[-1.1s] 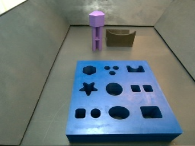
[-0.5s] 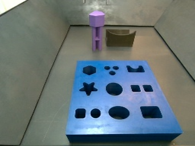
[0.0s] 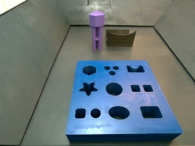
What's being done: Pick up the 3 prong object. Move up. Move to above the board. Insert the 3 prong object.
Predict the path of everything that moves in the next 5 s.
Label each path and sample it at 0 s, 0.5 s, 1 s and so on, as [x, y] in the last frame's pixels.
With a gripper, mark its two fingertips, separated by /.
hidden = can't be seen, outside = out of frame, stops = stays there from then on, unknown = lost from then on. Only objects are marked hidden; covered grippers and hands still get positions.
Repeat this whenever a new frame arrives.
purple three-prong peg: [97, 30] [97, 30] [97, 30] [97, 30] [97, 29] [97, 28] [97, 22] [98, 10] [102, 0] stops
gripper: [110, 6]/[90, 6] [111, 14]/[91, 12] [110, 19]/[91, 16] [109, 23]/[90, 20] [104, 23]/[95, 21] [103, 23]/[95, 22] [104, 15]/[95, 14] [107, 1]/outside outside outside outside

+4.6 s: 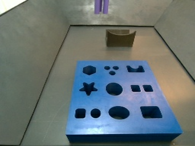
purple three-prong peg: [102, 0] [103, 0] [103, 0] [104, 0] [110, 15] [109, 26] [112, 33] [114, 40] [114, 42] [113, 43] [111, 46]
gripper: outside outside outside outside outside [118, 7]/[103, 9] [119, 17]/[107, 21] [119, 26]/[110, 30] [119, 29]/[110, 33] [119, 28]/[109, 32] [117, 30]/[106, 34]

